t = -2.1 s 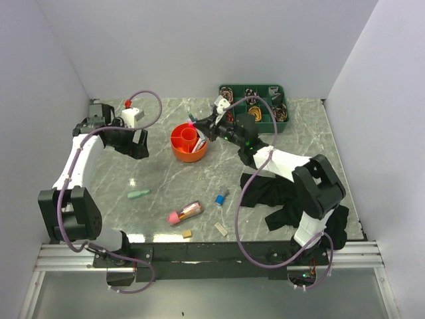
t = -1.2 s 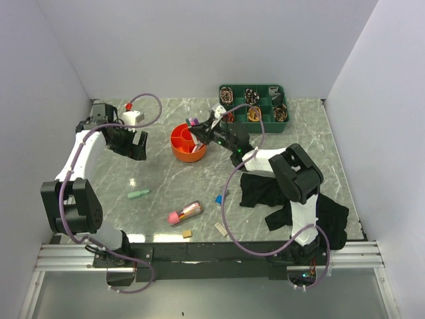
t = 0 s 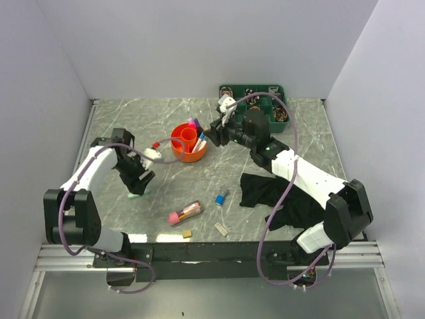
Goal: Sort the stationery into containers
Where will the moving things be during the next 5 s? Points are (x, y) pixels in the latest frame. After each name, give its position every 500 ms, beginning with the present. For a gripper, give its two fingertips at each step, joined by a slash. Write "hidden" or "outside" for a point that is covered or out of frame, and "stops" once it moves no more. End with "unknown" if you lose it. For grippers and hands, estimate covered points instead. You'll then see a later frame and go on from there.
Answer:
mint green highlighter: (139, 194) (138, 194) (137, 195) (141, 156) hidden (176, 131) (175, 134) hidden hidden hidden hidden
robot's left gripper: (135, 181)/(143, 193) (138, 184)/(144, 193) (139, 188)/(143, 195) (153, 157)/(153, 157) (177, 126)/(177, 126) (180, 125)/(180, 125) (176, 126)/(179, 128) (172, 129)/(177, 140) (201, 197)/(197, 208) (219, 214)/(214, 222) (227, 221)/(222, 229)
robot's right gripper: (204, 132)/(210, 124) (213, 142)/(219, 135) (215, 145)/(222, 138) (220, 132)/(226, 127) (227, 128)/(233, 123) (227, 128)/(233, 124) (227, 129)/(233, 125) (226, 131)/(234, 125) (262, 107)/(275, 107) (268, 110)/(281, 111) (265, 113)/(277, 115)

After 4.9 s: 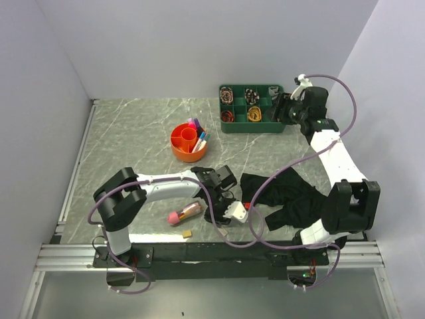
long off-white eraser: (221, 229) hidden hidden hidden (181, 132) (179, 139) hidden (178, 143) stops
robot's left gripper: (226, 219)/(220, 228) (224, 226)/(220, 235) (220, 211)/(220, 211) (195, 110)/(195, 110) (181, 132)/(181, 132) (177, 134)/(182, 137) (174, 128)/(182, 136) (186, 203)/(181, 214) (193, 218)/(193, 227) (192, 219)/(195, 227) (196, 216)/(200, 226)
robot's right gripper: (266, 113)/(278, 114) (267, 116)/(279, 118) (267, 121)/(279, 123) (266, 119)/(278, 120) (264, 118)/(277, 117) (259, 121)/(272, 120) (258, 121)/(272, 120) (254, 131)/(266, 126) (256, 142)/(269, 139) (256, 141)/(269, 139) (254, 145)/(266, 140)

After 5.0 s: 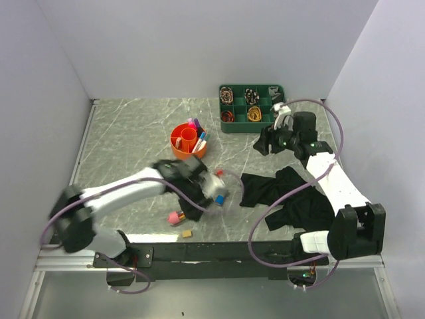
robot's left gripper: (194, 210)/(199, 221) (131, 145)/(146, 147) (99, 131)/(116, 127) (102, 126)/(120, 124) (107, 128)/(124, 127) (108, 129)/(125, 128) (118, 137)/(135, 138) (108, 139)/(124, 139) (111, 141)/(127, 142) stops
robot's right gripper: (253, 146)/(265, 142) (201, 206)/(204, 192) (172, 223)/(174, 208) (181, 234)/(177, 220) (184, 242)/(181, 230) (182, 233)/(182, 233) (167, 168)/(167, 167) (185, 131)/(185, 130) (166, 145)/(166, 142) (170, 148)/(170, 146) (172, 143)/(173, 138)

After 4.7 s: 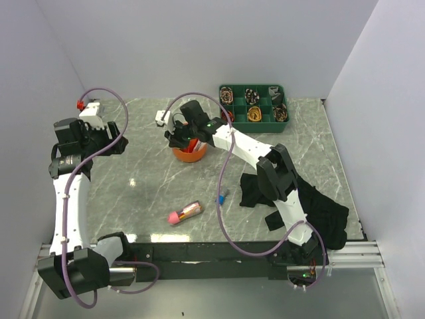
pink-capped pencil tube: (185, 213) (185, 213) (185, 213) (186, 213) (183, 186) (179, 137) (194, 121) (186, 121) (185, 122) (189, 130) (191, 134)
robot's left gripper: (111, 140)/(127, 140) (120, 146)/(136, 150) (106, 132)/(129, 137) (105, 124)/(127, 124) (103, 124)/(126, 124) (108, 124)/(129, 124) (125, 133)/(142, 135) (125, 132)/(141, 134) (122, 132)/(139, 134) (122, 131)/(139, 132) (120, 129)/(138, 133)
robot's right gripper: (170, 145)/(170, 143) (174, 150)/(176, 139) (181, 181)/(178, 165) (187, 227)/(178, 207) (180, 223)/(177, 217) (168, 153)/(171, 144) (180, 129)/(186, 120) (172, 113)/(179, 106) (176, 115)/(183, 108) (176, 123)/(185, 115) (188, 131)/(197, 108)

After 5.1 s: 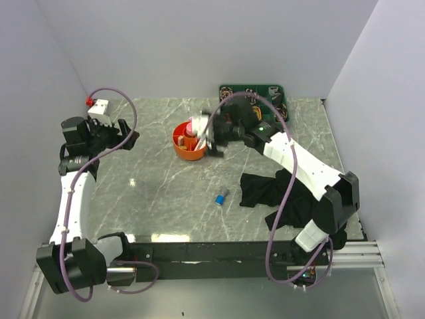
blue and grey glue stick: (222, 197) (222, 197) (222, 197) hidden hidden (181, 130) (170, 125) (172, 124) (173, 124) hidden (182, 132)
robot's left gripper: (120, 130)/(138, 133) (118, 135)/(137, 138) (118, 138)/(136, 139) (116, 138)/(135, 140) (116, 138)/(135, 140) (121, 141)/(138, 142) (122, 146)/(139, 146) (121, 147)/(138, 147) (121, 148)/(138, 148) (122, 147)/(139, 147) (124, 145)/(140, 145)
robot's right gripper: (203, 152)/(203, 128) (234, 196)/(221, 180) (224, 197)/(214, 187) (224, 201)/(215, 192) (215, 198)/(214, 197) (178, 136)/(179, 131) (166, 128)/(168, 124) (169, 126)/(172, 122) (171, 124)/(175, 119) (172, 126)/(180, 117) (177, 117)/(187, 107)

